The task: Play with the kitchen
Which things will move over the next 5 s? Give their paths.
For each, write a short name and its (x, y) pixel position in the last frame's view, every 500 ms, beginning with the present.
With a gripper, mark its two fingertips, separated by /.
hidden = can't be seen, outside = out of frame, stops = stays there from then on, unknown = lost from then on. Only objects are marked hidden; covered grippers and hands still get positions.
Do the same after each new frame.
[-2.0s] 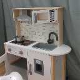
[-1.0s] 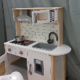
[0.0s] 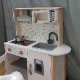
white oven door with window: (1, 68) (1, 68) (1, 68) (4, 69) (9, 70) (13, 69) (17, 68) stops
robot gripper: outside outside outside (4, 68)/(4, 77) (8, 67)/(9, 75) (14, 65)/(14, 73) (19, 61)/(19, 70) (17, 61)/(17, 70) (14, 59)/(14, 67) (11, 55)/(13, 63) (9, 53)/(12, 62)

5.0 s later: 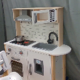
robot gripper: (9, 53)/(12, 62) (9, 52)/(13, 60) (8, 51)/(13, 58) (8, 51)/(13, 58) (11, 50)/(16, 57) (13, 51)/(18, 59) (16, 52)/(20, 60) (19, 52)/(22, 60) (20, 51)/(23, 59) (19, 50)/(22, 58) (20, 50)/(23, 57)

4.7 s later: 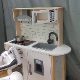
robot gripper: (19, 50)/(22, 57) (20, 50)/(23, 56) (21, 50)/(22, 55) (21, 50)/(22, 54) (20, 51)/(22, 54) (20, 51)/(23, 54) (19, 52)/(23, 53) (19, 52)/(23, 53) (19, 52)/(23, 53) (19, 53)/(23, 53) (19, 53)/(23, 53)

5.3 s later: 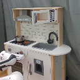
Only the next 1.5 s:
robot gripper: (18, 53)/(23, 54) (17, 53)/(23, 55) (16, 54)/(21, 57) (15, 54)/(20, 57)

